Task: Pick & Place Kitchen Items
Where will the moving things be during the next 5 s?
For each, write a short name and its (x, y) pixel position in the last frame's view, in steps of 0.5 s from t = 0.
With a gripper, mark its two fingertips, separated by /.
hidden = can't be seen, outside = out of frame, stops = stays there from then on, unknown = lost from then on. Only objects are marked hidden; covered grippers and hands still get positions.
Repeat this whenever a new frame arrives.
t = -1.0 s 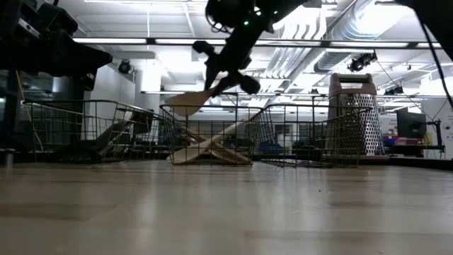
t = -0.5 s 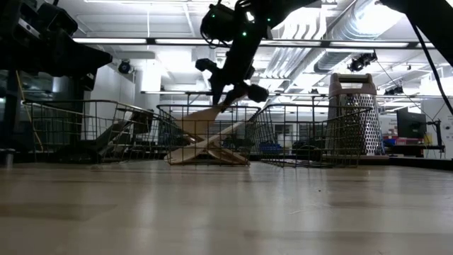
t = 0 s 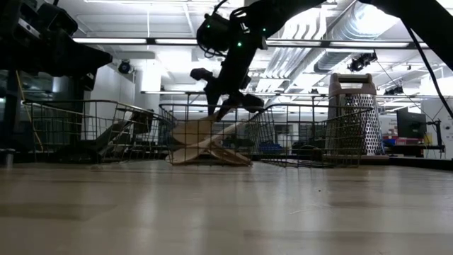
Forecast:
wooden spatula: (199, 130) (199, 131) (198, 143) stops
robot's right gripper: (214, 117)/(219, 119) (213, 118)/(218, 121) (209, 115)/(218, 121) (201, 95)/(211, 102) (191, 58)/(199, 63) (228, 37)/(231, 45) (282, 33)/(280, 42) (318, 44)/(313, 53) (335, 46)/(328, 55) (346, 47)/(338, 54) (368, 49)/(357, 57)

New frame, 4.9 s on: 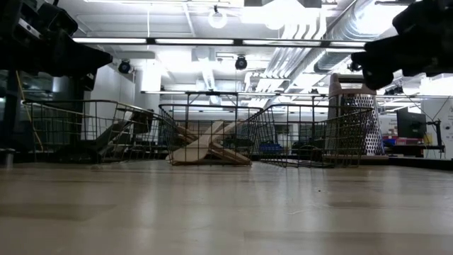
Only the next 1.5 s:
robot's right gripper: (362, 48)/(351, 56) (371, 53)/(360, 60) (368, 57)/(358, 63) (367, 55)/(358, 62)

